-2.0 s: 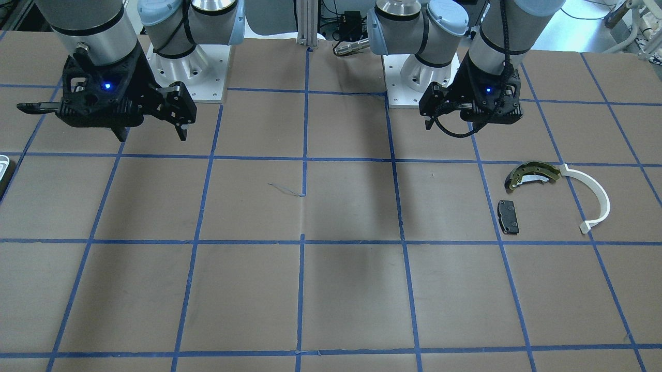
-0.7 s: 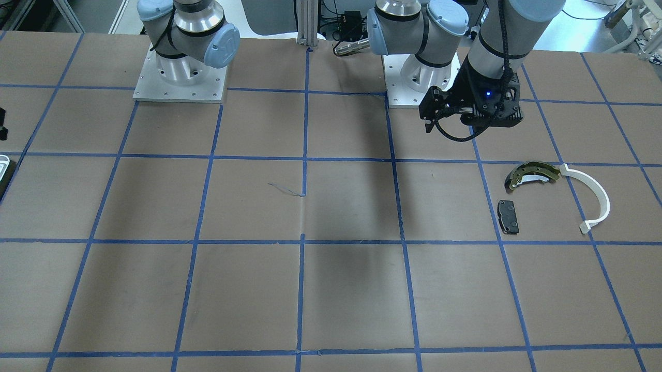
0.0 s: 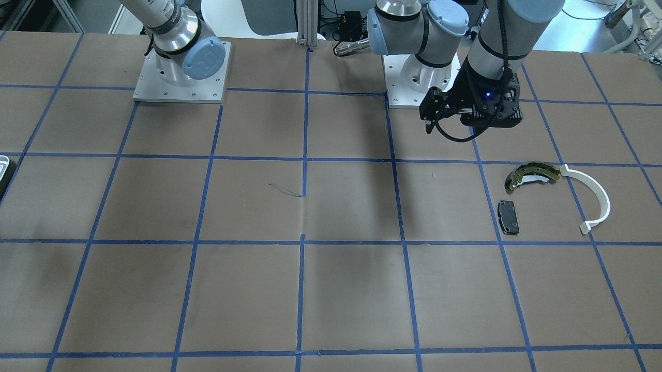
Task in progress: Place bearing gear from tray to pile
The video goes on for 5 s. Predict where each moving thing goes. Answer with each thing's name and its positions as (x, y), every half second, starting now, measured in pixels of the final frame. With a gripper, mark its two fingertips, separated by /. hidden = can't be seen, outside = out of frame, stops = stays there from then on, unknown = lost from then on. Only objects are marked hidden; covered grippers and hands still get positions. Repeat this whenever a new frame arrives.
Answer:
robot's right gripper: outside outside outside outside outside outside outside (38, 225)/(25, 226) (212, 220)/(200, 221) (319, 203)/(310, 205) (339, 207)/(321, 210)

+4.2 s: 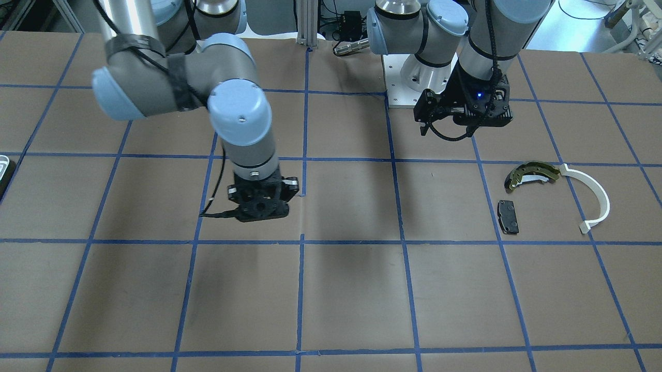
robot's left gripper: (465, 136)/(423, 134) (466, 138)/(424, 136) (466, 138)/(424, 136) (459, 143)/(418, 142) (421, 159)/(381, 155) (379, 182)/(342, 175) (365, 199)/(330, 192) (360, 211)/(327, 204) (353, 215)/(331, 210) stops
robot's right gripper: (273, 210)/(263, 211) (336, 202)/(326, 204) (325, 211)/(294, 217) (182, 208)/(137, 228) (22, 178)/outside outside outside outside outside outside outside

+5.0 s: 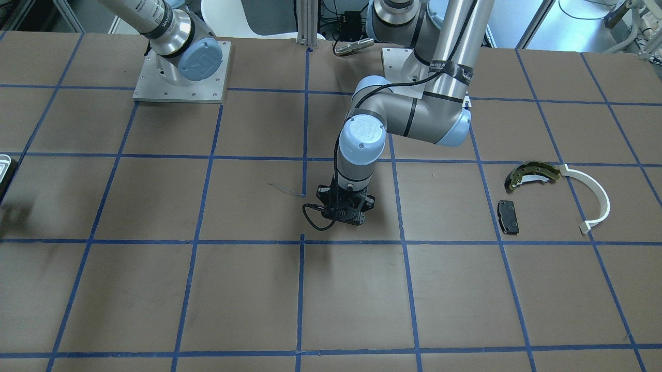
robot's left gripper: (349, 215)/(332, 211) (347, 218)/(338, 215) (400, 225)/(390, 223) (497, 214)/(486, 213) (546, 205)/(536, 205) (540, 207)/(530, 207) (536, 209)/(526, 208) (539, 208)/(530, 208) (543, 210)/(527, 210) (554, 212)/(520, 214) (531, 215)/(492, 216)
robot's right gripper: outside outside (70, 219)/(58, 226) (192, 213)/(181, 216) (299, 195)/(289, 196) (335, 196)/(320, 198) (308, 215)/(269, 216) (231, 200)/(183, 198) (215, 149)/(162, 147) stops

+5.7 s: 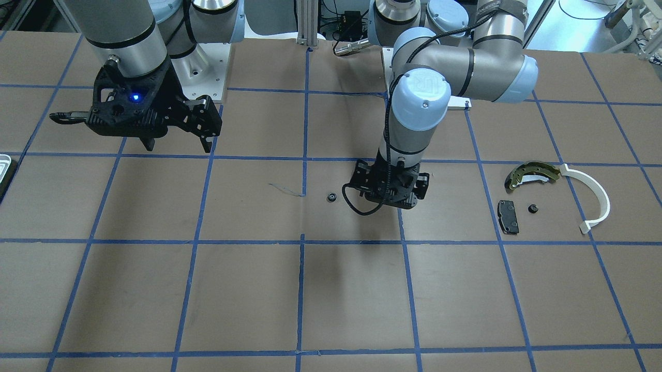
robot's left gripper: (406, 203)/(367, 195) (373, 197)/(337, 188) (357, 202)/(323, 192) (350, 203)/(320, 194) (348, 203)/(320, 195) (340, 203)/(326, 198) (339, 203)/(331, 201) (383, 215)/(374, 212) (494, 224)/(485, 221) (554, 214)/(545, 212) (553, 216)/(544, 214)

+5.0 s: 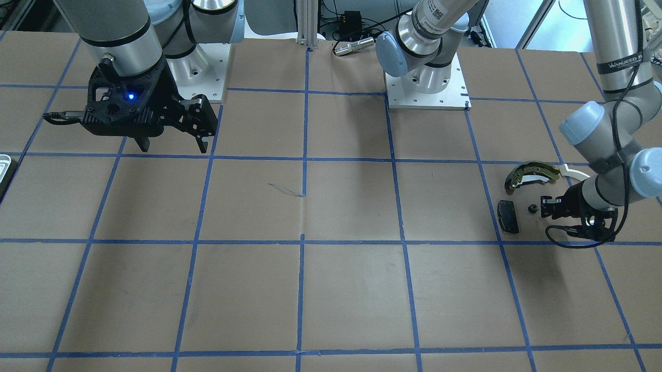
robot's left gripper: (552, 216)/(543, 215) (546, 213)/(538, 212) (551, 210)/(543, 209) (548, 209)/(540, 208) (556, 210)/(534, 207) (591, 214)/(554, 209) (591, 216)/(549, 210) (536, 195)/(491, 190) (476, 159)/(429, 155) (463, 132)/(414, 127) (471, 127)/(423, 121)
robot's right gripper: (202, 148)/(147, 146) (202, 148)/(147, 146) (202, 148)/(147, 146) (199, 149)/(144, 147) (198, 149)/(144, 147) (199, 149)/(144, 147) (199, 149)/(144, 147) (197, 148)/(142, 146) (184, 131)/(128, 128) (179, 110)/(121, 112) (177, 117)/(120, 120)

